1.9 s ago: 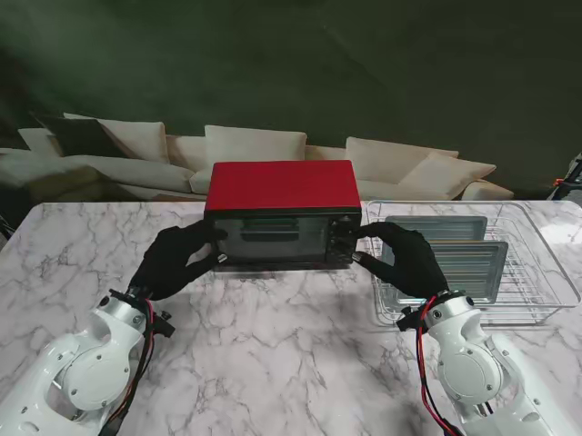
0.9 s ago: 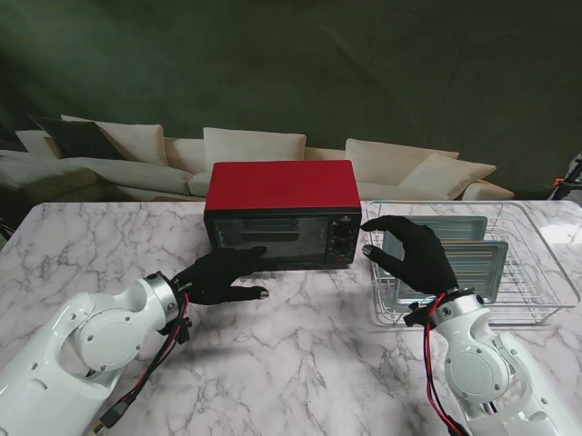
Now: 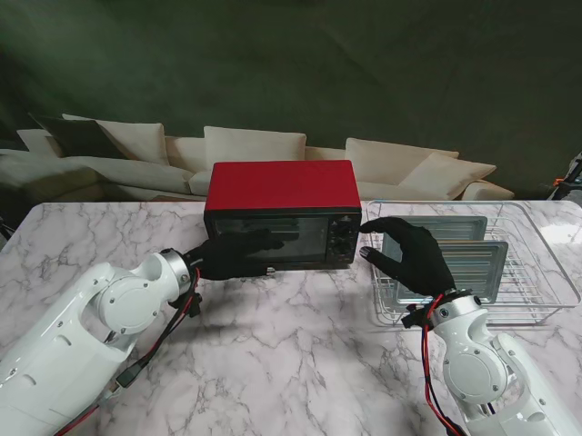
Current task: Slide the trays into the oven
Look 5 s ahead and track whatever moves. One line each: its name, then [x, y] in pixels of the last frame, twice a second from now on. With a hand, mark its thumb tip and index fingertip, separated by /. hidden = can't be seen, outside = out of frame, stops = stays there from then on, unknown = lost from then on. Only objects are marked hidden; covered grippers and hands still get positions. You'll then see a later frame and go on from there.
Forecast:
glass oven door: [272, 241] [272, 241] [272, 241] [272, 241] [272, 242] [272, 250] [272, 271] [271, 285] [271, 292] stops
left hand: [274, 271]/[283, 243] [274, 268]/[288, 240] [275, 265]/[294, 237] [276, 262]/[298, 235] [276, 262]/[298, 237] [276, 277]/[293, 254] [275, 316]/[284, 294] [269, 324]/[280, 300] [256, 295]/[265, 264] [239, 257]/[242, 220] [235, 259]/[237, 225]
right hand: [361, 252]/[360, 229] [361, 252]/[360, 229] [360, 252]/[359, 229] [360, 253]/[359, 229] [360, 252]/[359, 229] [360, 251]/[360, 229] [361, 251]/[360, 228] [362, 250]/[360, 228] [361, 250]/[360, 228] [368, 256]/[369, 226] [396, 263]/[403, 220]

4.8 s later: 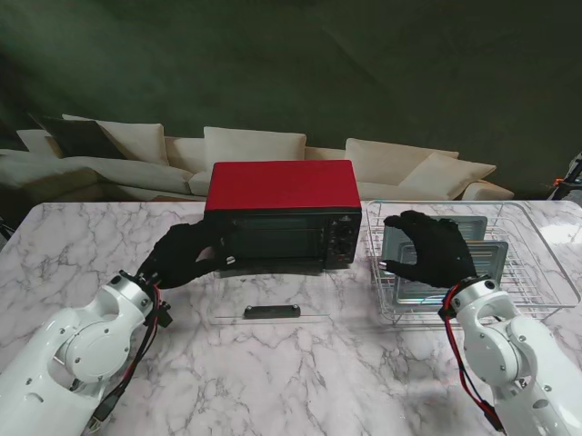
ribbed metal tray: [450, 272] [450, 272] [450, 273] [451, 275] [453, 281] [453, 279] [463, 268] [451, 248] [387, 251] [342, 264] [333, 272]
left hand: [234, 260]/[236, 225] [238, 259]/[239, 225] [238, 259]/[239, 225] [237, 259]/[238, 225] [238, 259]/[239, 225] [243, 258]/[245, 226] [244, 255]/[250, 223] [262, 249]/[270, 195] [302, 247]/[310, 179] [310, 251]/[316, 187] [311, 257]/[316, 213]
right hand: [380, 265]/[385, 222] [421, 259]/[432, 218] [444, 263]/[458, 228] [455, 273]/[467, 242] [464, 279]/[462, 254] [469, 272]/[461, 252] [477, 261]/[469, 241] [465, 240]/[457, 215] [398, 243]/[389, 215] [355, 258]/[342, 223] [343, 264]/[332, 230]

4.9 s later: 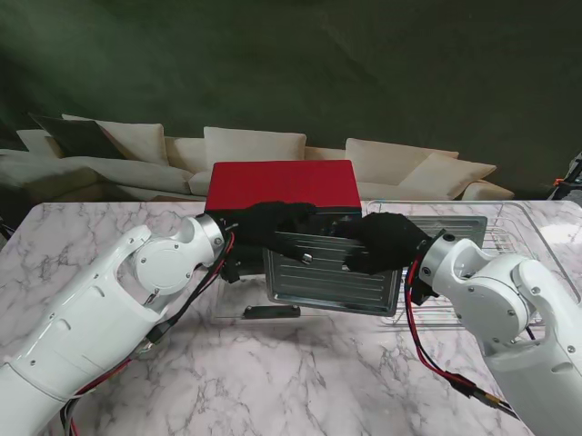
ribbed metal tray: [334, 273] [332, 264] [323, 262] [321, 254] [325, 241] [332, 236] [334, 238] [336, 241] [343, 248] [341, 252] [338, 258]
left hand: [311, 259]/[317, 211] [310, 248]/[307, 224] [307, 247]/[305, 224] [303, 239]/[302, 219] [302, 227]/[302, 208] [307, 220]/[308, 203] [314, 220]/[315, 204] [319, 220]/[319, 205] [320, 228]/[316, 211] [320, 236]/[315, 215] [317, 233]/[319, 208]
right hand: [344, 266]/[333, 231] [340, 253]/[330, 228] [329, 263]/[320, 216] [368, 243]/[373, 186] [394, 253]/[409, 196] [386, 272]/[408, 222] [369, 274]/[396, 235] [366, 271]/[393, 239] [372, 261]/[402, 235] [367, 257]/[400, 234] [363, 265]/[396, 243]

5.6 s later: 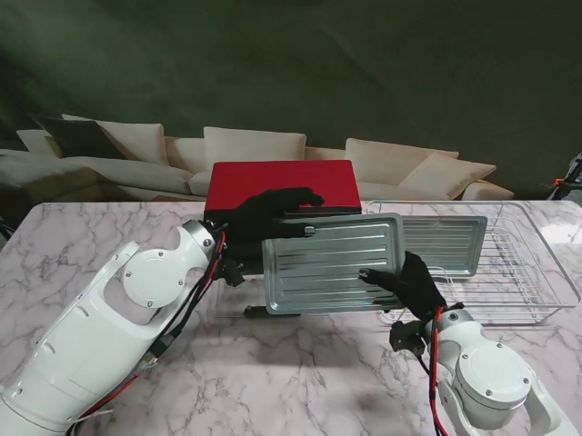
ribbed metal tray: [334, 264] [341, 265] [308, 285] [282, 292] [273, 295] [268, 296] [262, 291] [265, 284] [265, 279] [265, 281] [260, 276]
left hand: [314, 231]/[323, 201] [259, 203]/[265, 178] [228, 194]/[232, 178] [231, 191]/[235, 177] [215, 195]/[218, 180] [208, 198]/[210, 184] [204, 200]/[207, 187] [203, 201]/[205, 189] [201, 203]/[203, 191] stops
right hand: [359, 273]/[393, 253] [364, 276]/[395, 259] [330, 295]/[359, 279] [303, 301]/[332, 286] [294, 303]/[321, 289] [288, 304]/[315, 291] [282, 299]/[310, 286] [285, 292]/[310, 278] [284, 286]/[310, 273] [285, 288]/[310, 273] [281, 283]/[307, 269]

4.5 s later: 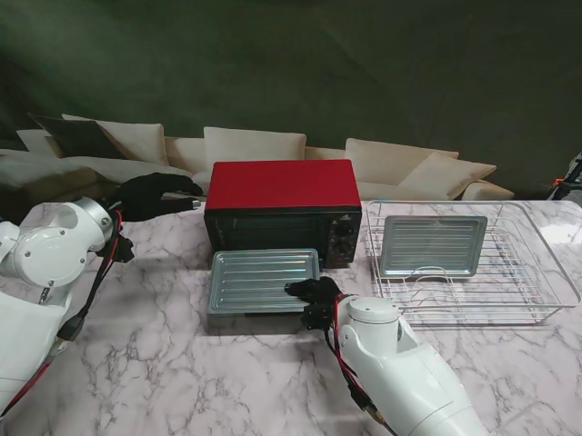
ribbed metal tray: [265, 281] [260, 276] [268, 270] [276, 272] [270, 273] [264, 273] [266, 272] [273, 270] [272, 269] stops
right hand: [285, 288]/[310, 273] [281, 282]/[306, 269] [290, 272]/[315, 260] [298, 274]/[324, 263] [292, 277]/[317, 265] [285, 279]/[310, 267] [288, 274]/[312, 263] [295, 273]/[320, 262] [293, 272]/[317, 262] stops

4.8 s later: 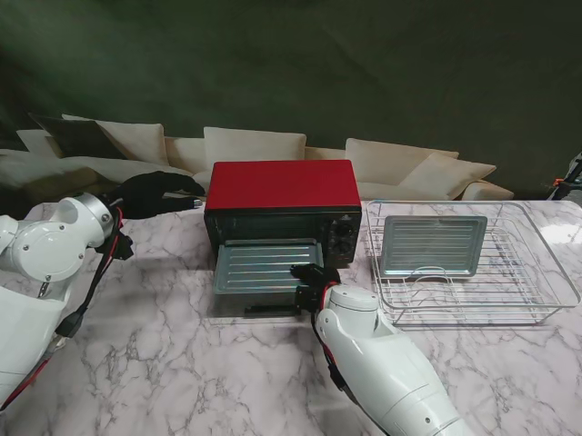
ribbed metal tray: [269, 266] [272, 263] [271, 259] [271, 255] [271, 249] stops
right hand: [291, 270]/[315, 259] [294, 265]/[316, 255] [293, 262]/[316, 252] [292, 260]/[315, 250] [292, 254]/[314, 245] [293, 249]/[313, 241] [296, 250]/[315, 244] [312, 249]/[314, 256] [318, 253]/[306, 272] [321, 261]/[319, 278] [313, 269]/[318, 292]

